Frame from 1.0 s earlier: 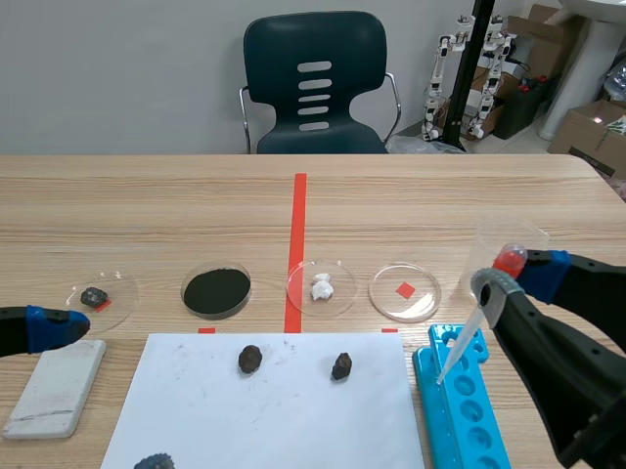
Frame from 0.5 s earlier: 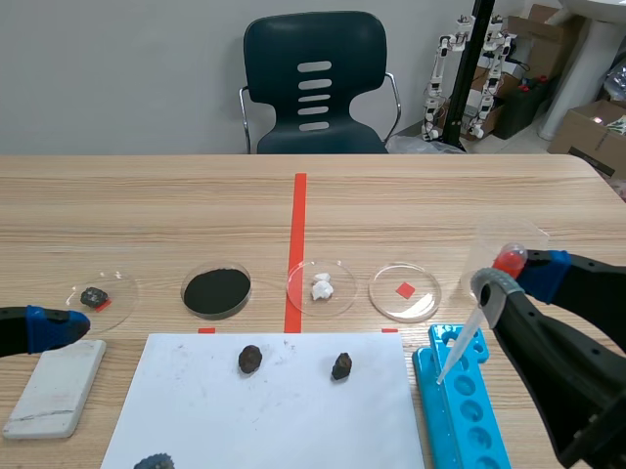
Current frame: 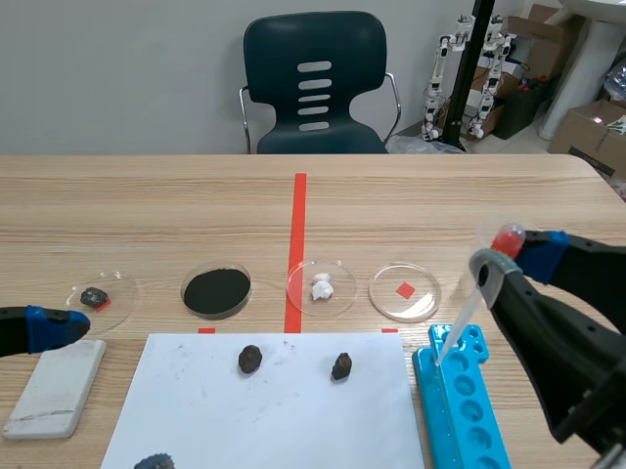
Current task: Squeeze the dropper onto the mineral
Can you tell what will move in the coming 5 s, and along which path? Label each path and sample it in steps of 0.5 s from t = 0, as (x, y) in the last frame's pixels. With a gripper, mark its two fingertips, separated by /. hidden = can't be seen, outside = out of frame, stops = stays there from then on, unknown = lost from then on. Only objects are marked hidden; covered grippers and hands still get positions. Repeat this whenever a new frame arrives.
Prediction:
clear plastic dropper with red-taped bulb: (482, 284) (444, 245) (401, 198) (367, 198) (345, 204) (334, 209) (331, 214) stops
robot's right gripper: (490, 258)/(511, 242) (448, 217)/(466, 207) (401, 170)/(417, 164) (362, 170)/(375, 163) (336, 176)/(349, 169) (323, 180)/(336, 174) (322, 191)/(335, 184) (325, 189)/(333, 185) stops

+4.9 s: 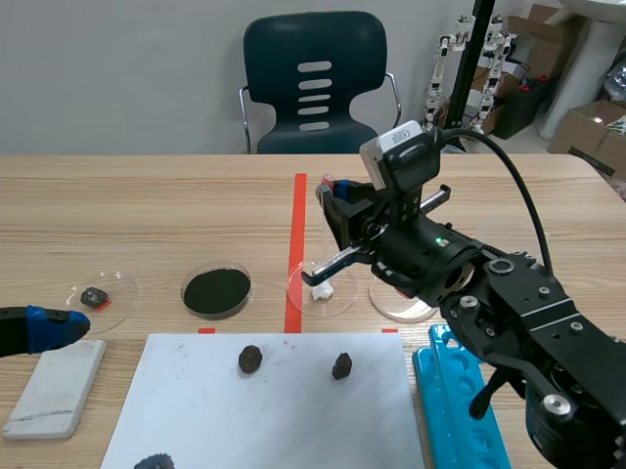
clear plastic dropper with red-taped bulb: (327, 219) (335, 210) (426, 256) (584, 261) (624, 260) stops
robot's right gripper: (327, 188)/(329, 187) (335, 170)/(337, 169) (421, 214)/(424, 212) (624, 241)/outside outside stops

